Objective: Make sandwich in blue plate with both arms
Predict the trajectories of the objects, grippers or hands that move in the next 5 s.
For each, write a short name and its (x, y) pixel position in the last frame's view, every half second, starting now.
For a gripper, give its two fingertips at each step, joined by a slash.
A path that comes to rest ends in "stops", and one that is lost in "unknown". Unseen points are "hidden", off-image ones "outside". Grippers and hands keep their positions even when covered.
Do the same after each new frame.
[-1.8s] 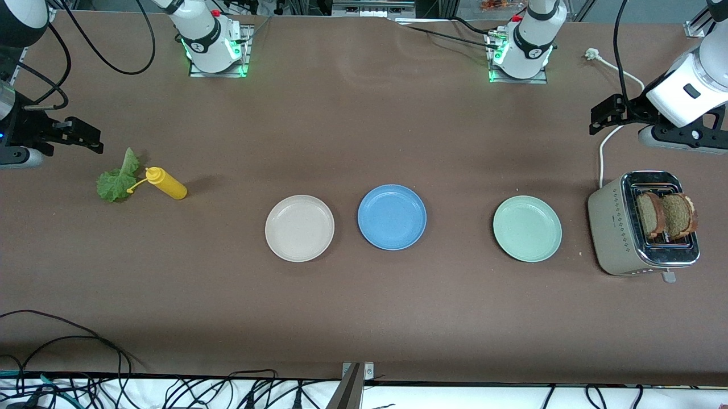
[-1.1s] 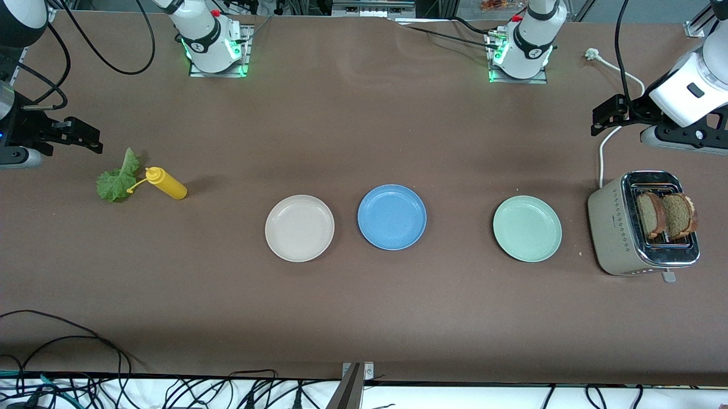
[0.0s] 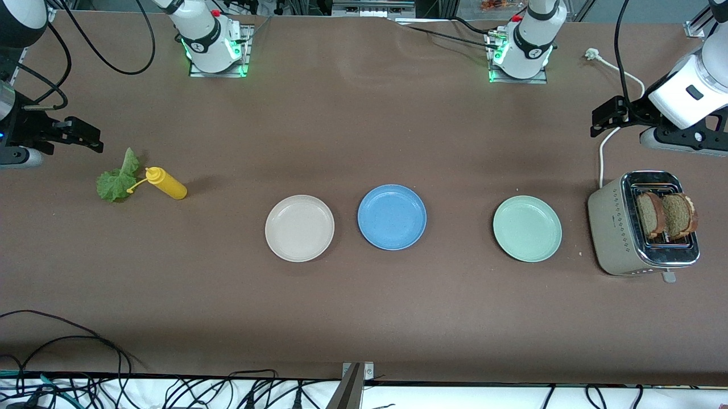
robot's left gripper: (594, 132)/(639, 138) (594, 132)/(639, 138) (593, 132)/(638, 139) (593, 132)/(638, 139) (593, 132)/(638, 139) (593, 132)/(638, 139) (593, 132)/(638, 139) (593, 133)/(638, 139) (594, 134)/(639, 140) (615, 137)/(663, 140) (643, 166)/(689, 166)

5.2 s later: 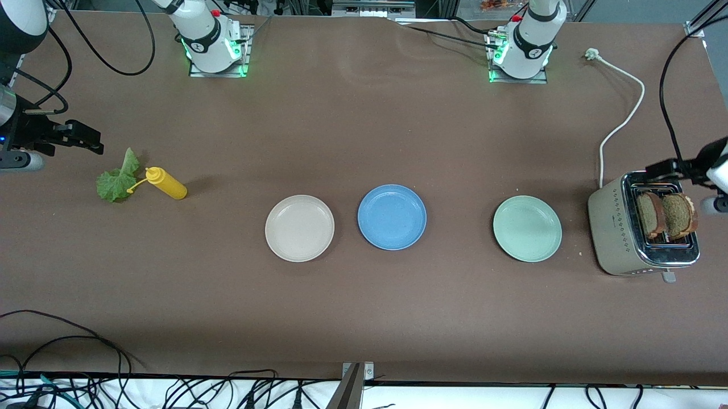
bread slice: (645, 216) (645, 216) (645, 216) (645, 216) (646, 214) (656, 207) (627, 197) (530, 194) (434, 191) (396, 201) (389, 211)
robot's left gripper: (646, 181)/(690, 181) (651, 208)/(695, 207) (642, 212)/(681, 211) (642, 211)/(656, 210) (648, 210)/(653, 210) (669, 194)/(674, 193) (636, 178)/(640, 179) (517, 160)/(521, 161) (427, 181)/(429, 182) (401, 197)/(402, 199) (399, 204)/(402, 207)

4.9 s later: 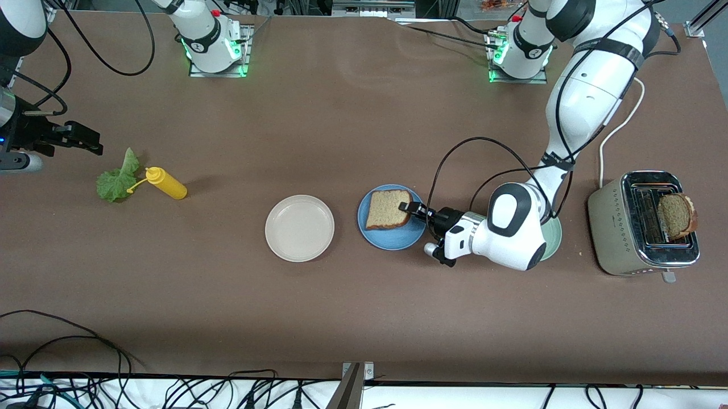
robot's left gripper: (400, 204)/(402, 206) (400, 205)/(411, 213) (421, 211)/(439, 228) (468, 207)/(492, 230) (536, 173)/(574, 194) (584, 143)/(630, 158) (616, 148)/(665, 159) (621, 141)/(668, 151) (619, 140)/(666, 149) (614, 136)/(661, 146) (614, 136)/(661, 146)
robot's right gripper: (54, 151)/(99, 149) (54, 151)/(99, 149) (54, 151)/(98, 149) (53, 151)/(98, 150) (48, 153)/(90, 154) (59, 165)/(95, 167) (81, 161)/(113, 164) (90, 167)/(120, 170) (99, 169)/(128, 172) (109, 169)/(131, 171) (117, 172)/(121, 172)

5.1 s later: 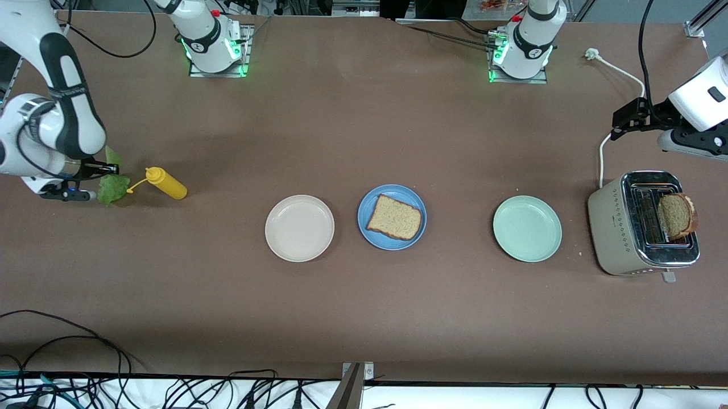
green lettuce leaf: (111, 178) (75, 174) (112, 183) (246, 202) (353, 212) (392, 209) stops
robot's right gripper: (114, 170)/(116, 170) (70, 163)/(73, 163) (111, 170)/(115, 169) (242, 186)/(246, 185) (355, 203)/(358, 202) (395, 202)/(398, 202) (393, 213)/(395, 212) (397, 210)/(401, 210) (400, 205)/(404, 205) (393, 205)/(409, 204) (380, 203)/(411, 202)

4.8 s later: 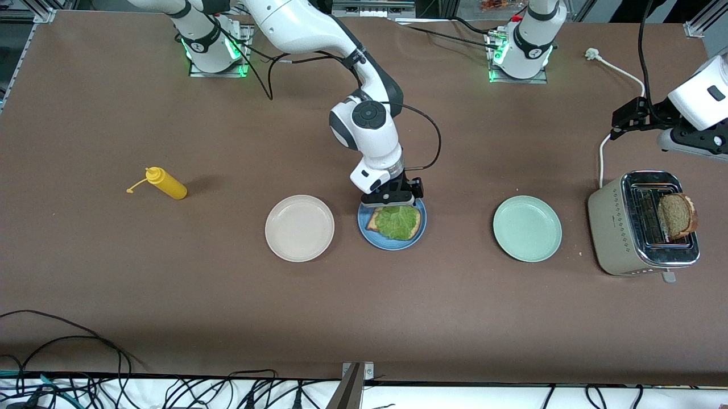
robot's right gripper: (387, 204)/(414, 203) (355, 200)/(389, 198) (256, 193)/(295, 187) (155, 170)/(193, 155) (67, 157)/(108, 148) (66, 162)/(107, 154) (65, 163)/(106, 155) (75, 171)/(112, 162) (82, 177)/(117, 166) (100, 178)/(128, 157) (103, 175)/(126, 149)

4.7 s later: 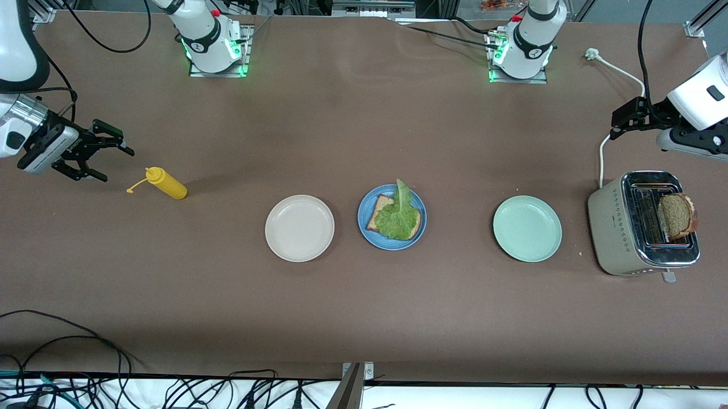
yellow mustard bottle: (166, 183) (166, 183) (166, 183) (166, 183) (166, 183) (166, 183) (166, 183) (166, 183) (168, 182) (159, 191) (153, 205)
robot's right gripper: (107, 177)/(132, 154) (107, 175)/(128, 147) (103, 177)/(124, 150) (106, 181)/(128, 156) (132, 183)/(150, 158) (143, 185)/(160, 160) (155, 188)/(171, 162) (158, 190)/(175, 165) (166, 191)/(178, 172) (165, 192)/(170, 184) (150, 207)/(151, 205)

